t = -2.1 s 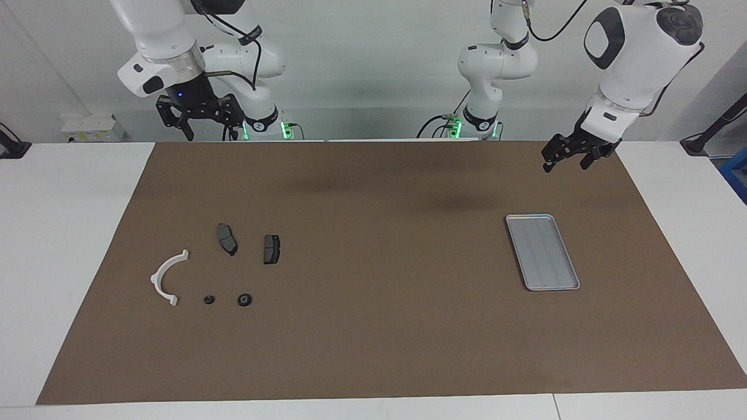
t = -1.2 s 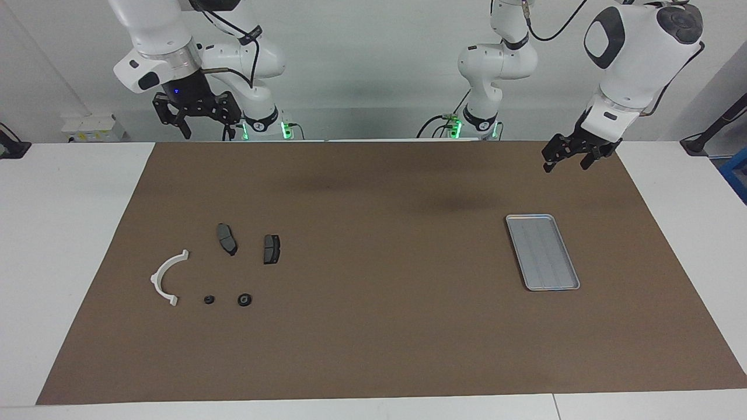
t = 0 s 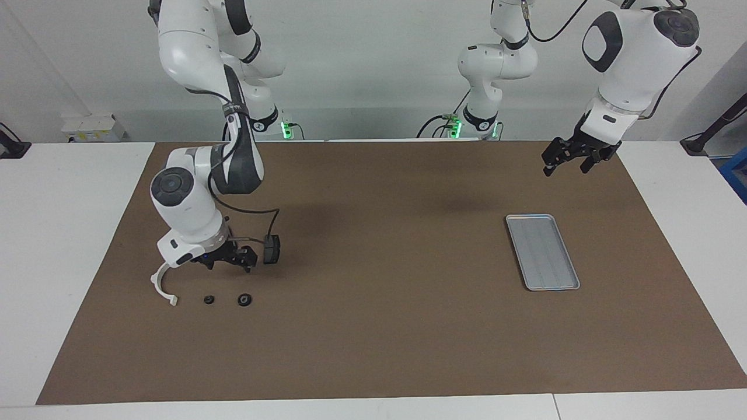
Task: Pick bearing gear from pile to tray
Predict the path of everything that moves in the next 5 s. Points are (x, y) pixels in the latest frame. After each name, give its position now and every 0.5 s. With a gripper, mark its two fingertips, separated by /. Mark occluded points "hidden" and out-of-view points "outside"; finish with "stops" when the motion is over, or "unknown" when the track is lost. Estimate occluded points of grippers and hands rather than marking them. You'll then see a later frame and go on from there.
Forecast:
larger black bearing gear: (244, 300) (244, 300) (244, 300) (244, 300) (244, 300) (246, 292) (285, 261) (374, 223) (422, 233) (422, 246) (416, 246)
robot's right gripper: (212, 265)/(246, 268) (222, 290)/(254, 296) (226, 293)/(257, 300) (226, 299)/(256, 305) (232, 302)/(249, 306) (233, 301)/(245, 304) (255, 257)/(269, 260) (365, 214)/(377, 220) (413, 234)/(423, 241) (413, 249)/(422, 255) (390, 241)/(411, 257)

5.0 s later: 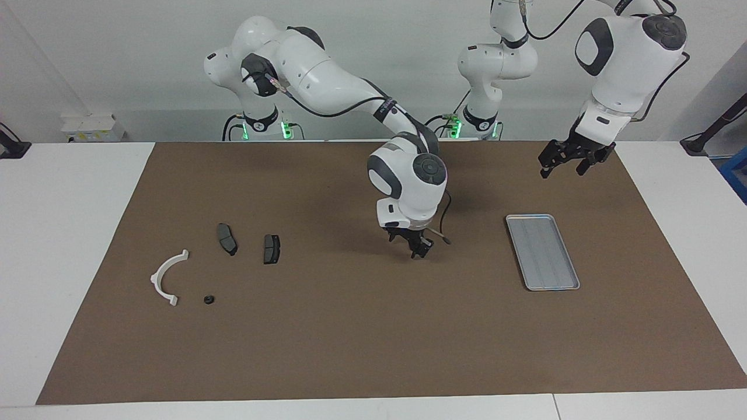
smaller black bearing gear: (209, 300) (209, 300) (209, 300) (209, 300) (209, 300) (209, 300) (209, 300) (209, 290) (210, 268) (226, 231) (228, 219)
robot's left gripper: (546, 176)/(579, 172) (547, 177)/(580, 174) (495, 200)/(527, 192) (461, 246)/(490, 236) (420, 263)/(448, 251) (415, 261)/(442, 248) (405, 254)/(432, 242) (408, 254)/(434, 243) (408, 254)/(434, 243) (404, 252)/(428, 242) (416, 252)/(426, 247)
robot's right gripper: (393, 242)/(412, 257) (300, 238)/(336, 252) (200, 275)/(237, 282) (189, 288)/(223, 293) (192, 295)/(225, 300) (194, 296)/(225, 301) (198, 299)/(216, 302) (204, 300)/(212, 302) (200, 271)/(210, 272) (223, 226)/(234, 226) (222, 222)/(233, 222)

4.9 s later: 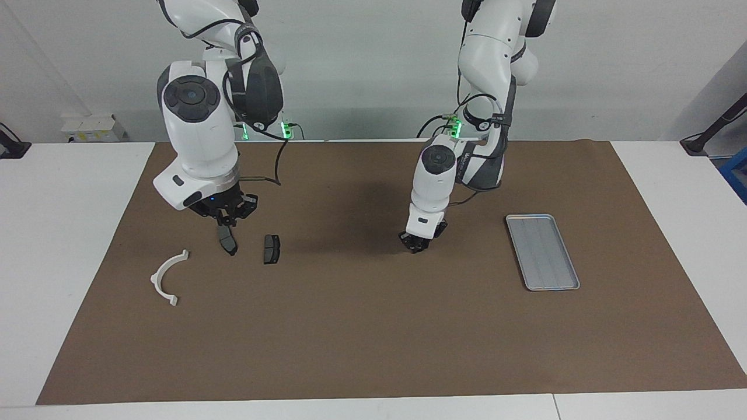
larger black bearing gear: (416, 246) (479, 239) (568, 229) (559, 218) (539, 216) (534, 224) (532, 229) stops
smaller black bearing gear: (228, 219) (238, 217) (294, 205) (373, 202) (409, 226) (409, 239) stops
robot's left gripper: (414, 252)/(424, 248) (494, 240)/(506, 236) (597, 228)/(609, 226) (549, 223)/(560, 220) (538, 219)/(548, 217) (534, 230)/(544, 227) (532, 232)/(542, 229) (529, 233)/(539, 231) (527, 234)/(541, 231) (544, 225)/(574, 217) (472, 221)/(502, 212)
robot's right gripper: (222, 222)/(233, 223) (222, 221)/(233, 222) (278, 209)/(288, 211) (387, 195)/(395, 199) (405, 230)/(412, 234) (401, 240)/(408, 244) (394, 236)/(413, 248) (362, 253)/(388, 270) (323, 260)/(352, 277) (257, 270)/(294, 274) (205, 232)/(245, 232)

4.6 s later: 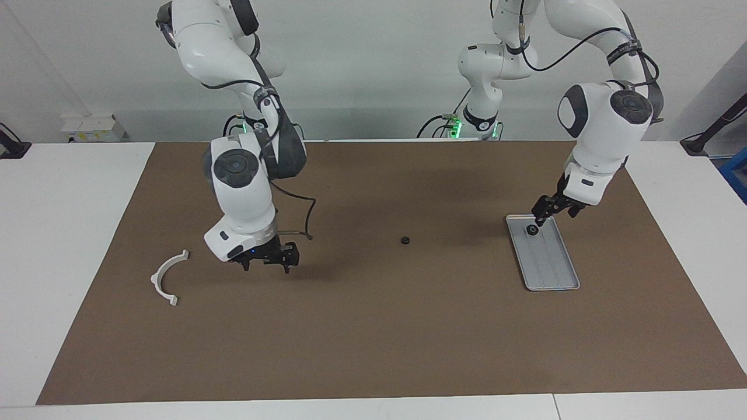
smaller black bearing gear: (405, 240) (405, 240) (405, 240) (405, 240) (405, 240) (405, 240) (405, 240) (416, 243) (544, 249) (571, 253) (545, 254)
robot's left gripper: (542, 224)/(572, 216) (467, 220)/(497, 212) (432, 236)/(460, 227) (407, 246)/(434, 236) (396, 246)/(422, 235) (393, 247)/(420, 237) (397, 247)/(416, 240) (427, 249)/(433, 245) (546, 251)/(554, 248) (575, 256)/(583, 255) (545, 258)/(552, 256)
robot's right gripper: (249, 268)/(286, 271) (201, 225)/(242, 224) (183, 158)/(226, 158) (182, 143)/(225, 142) stops

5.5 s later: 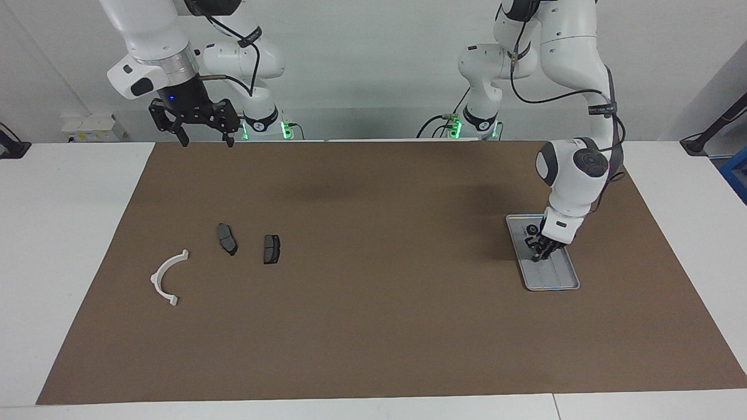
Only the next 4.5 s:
robot's left gripper: (538, 260)/(545, 258) (540, 256)/(569, 248) (565, 206)/(599, 198) (562, 173)/(596, 167) (587, 165)/(621, 159) (583, 167)/(619, 160) (576, 168)/(612, 162) (572, 168)/(608, 162) (567, 167)/(602, 163) (565, 166)/(601, 162)

